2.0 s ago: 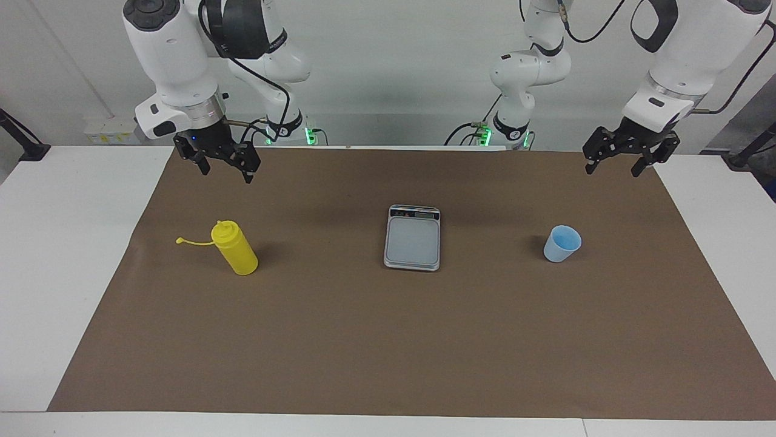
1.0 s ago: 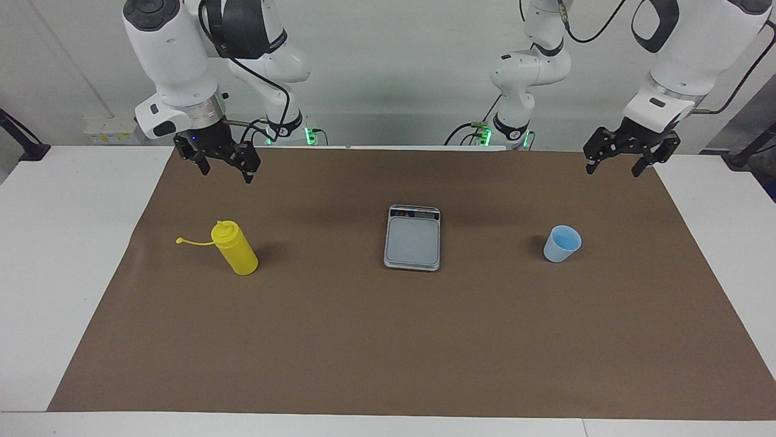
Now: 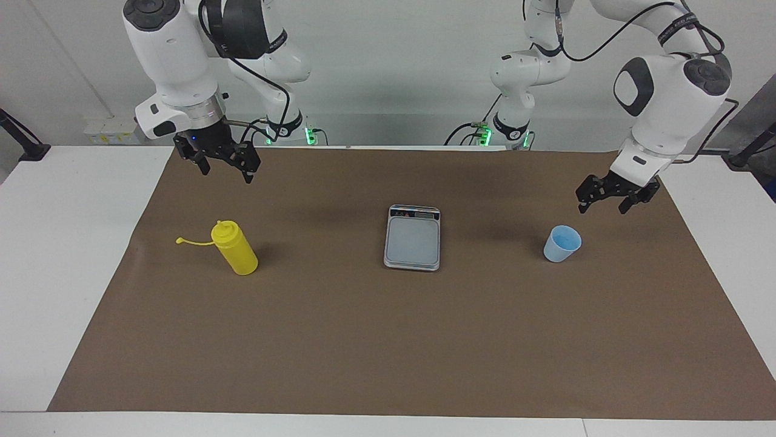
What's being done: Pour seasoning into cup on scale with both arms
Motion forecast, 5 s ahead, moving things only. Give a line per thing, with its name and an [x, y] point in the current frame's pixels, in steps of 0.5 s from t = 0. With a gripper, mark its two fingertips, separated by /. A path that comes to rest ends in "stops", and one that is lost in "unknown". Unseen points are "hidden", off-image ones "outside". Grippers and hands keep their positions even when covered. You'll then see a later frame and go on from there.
blue plastic cup: [563, 244] [563, 244] [563, 244] [566, 243] [574, 241] [543, 222] [459, 208] [431, 216] [418, 227] stops
robot's left gripper: [585, 210]/[623, 209] [574, 233]/[608, 230] [565, 238]/[597, 234] [570, 245]/[581, 243] [585, 242]/[587, 242] [565, 225]/[567, 225] [469, 208]/[471, 208] [432, 214]/[433, 214] [430, 231]/[431, 231] [422, 234]/[434, 233] [442, 229]/[477, 225]

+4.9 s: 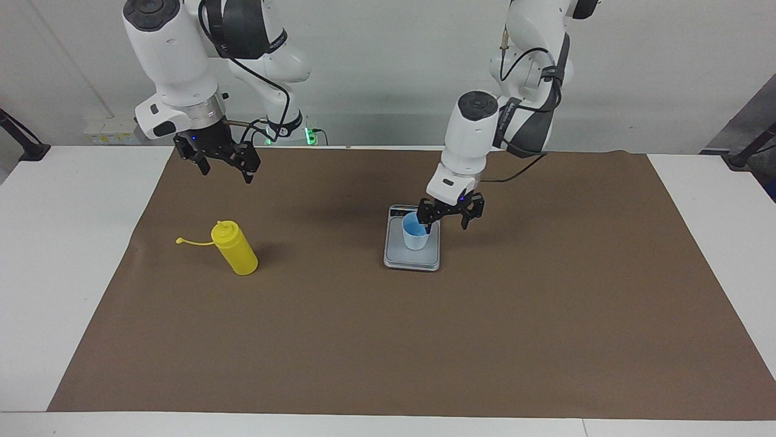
robot's left gripper: [431, 234]/[464, 229] [493, 217]/[532, 214] [562, 193]/[604, 193] [582, 182]/[625, 182] [587, 177]/[630, 177] stops
robot's right gripper: [208, 172]/[248, 180] [208, 172]/[248, 180] [208, 172]/[248, 180] [208, 172]/[248, 180] [208, 172]/[248, 180] [209, 172]/[248, 180] [210, 174]/[250, 181] [189, 189]/[223, 201] [156, 193]/[174, 214] [143, 219]/[146, 246] [171, 243]/[169, 273]

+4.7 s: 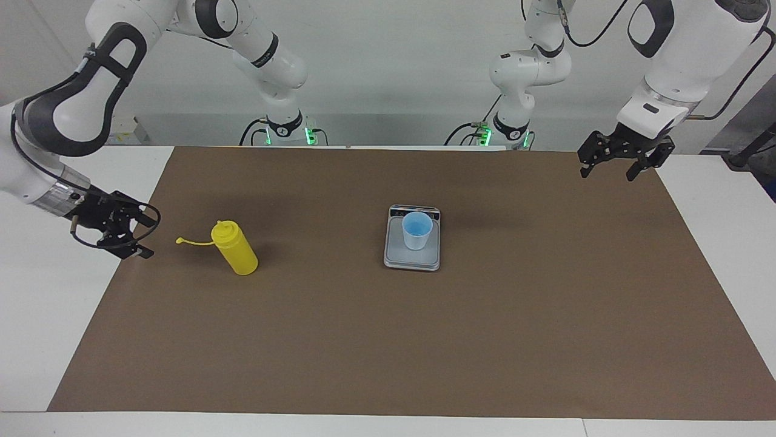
yellow squeeze bottle: [235, 248] [235, 248] [235, 248] [235, 248] [237, 248] [250, 251] [278, 256] [315, 256] [345, 260] [369, 257] [391, 251]
robot's right gripper: [152, 226]/[150, 254] [182, 249]/[180, 279] [208, 242]/[203, 272] [225, 237]/[219, 266] [236, 238]/[228, 267] [258, 243]/[255, 262] [288, 250]/[284, 269] [323, 251]/[322, 267] [347, 258]/[356, 269] [366, 259]/[382, 266] [387, 255]/[407, 257]

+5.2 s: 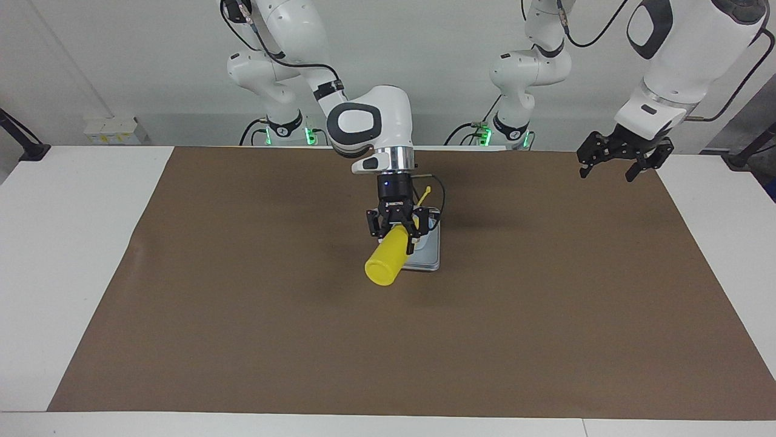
yellow squeeze bottle: [393, 251] [398, 247] [401, 245] [400, 245] [398, 247] [381, 256] [366, 260] [357, 260] [367, 254] [376, 245] [384, 231]
robot's right gripper: [390, 256]/[411, 256] [397, 254]/[418, 251] [398, 253]/[420, 248] [399, 252]/[420, 247] [399, 253]/[419, 247] [385, 258]/[403, 253] [364, 265]/[380, 261] [361, 264]/[374, 261] [372, 261]/[378, 260] [387, 250]/[384, 251] [398, 235]/[388, 239]

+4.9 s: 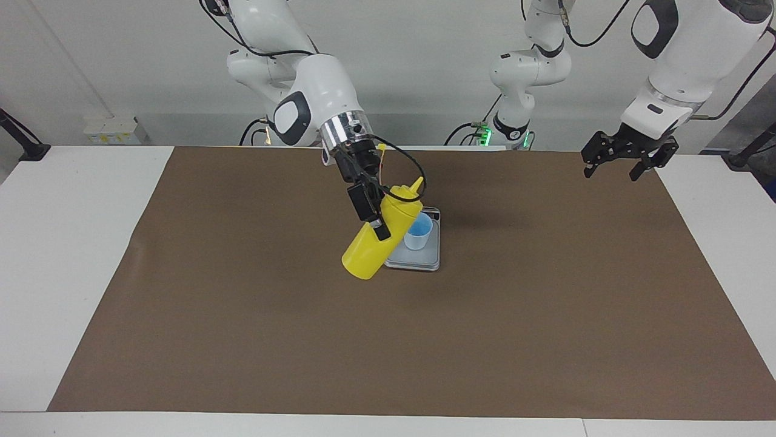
yellow squeeze bottle: [383, 232] [387, 230] [385, 223] [367, 218] [331, 219] [284, 217] [253, 211] [253, 220] [252, 231] [249, 241] [249, 244]
robot's right gripper: [395, 238]/[386, 240] [404, 232]/[392, 238] [397, 230]/[381, 241] [378, 222]/[368, 236] [337, 219]/[339, 234] [285, 215]/[296, 228] [253, 206]/[266, 216] [257, 216]/[261, 231] [262, 226]/[261, 243] [254, 222]/[250, 252] [237, 211]/[231, 240]

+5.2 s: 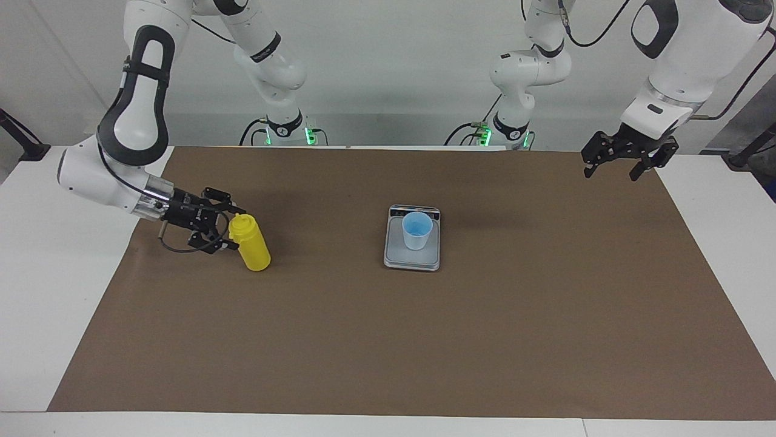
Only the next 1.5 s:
robot's right gripper: [225, 205]/[223, 232] [201, 192]/[218, 208] [232, 188]/[266, 200] [224, 185]/[264, 192]

